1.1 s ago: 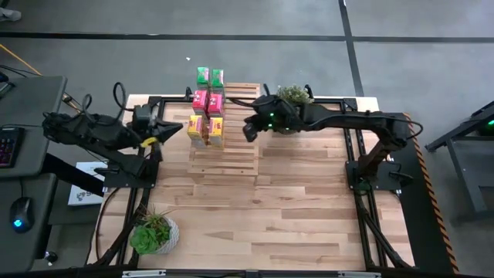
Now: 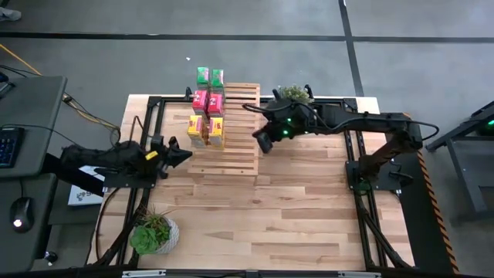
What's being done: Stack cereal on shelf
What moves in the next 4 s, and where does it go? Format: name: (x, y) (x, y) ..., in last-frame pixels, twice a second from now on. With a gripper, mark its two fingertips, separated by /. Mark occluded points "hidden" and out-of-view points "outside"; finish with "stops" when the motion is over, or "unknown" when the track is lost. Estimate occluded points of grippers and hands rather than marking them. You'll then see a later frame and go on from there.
robot's right gripper: (251, 135)/(251, 135) (286, 162)/(286, 162) (300, 157)/(300, 157) (300, 161)/(300, 161) stops

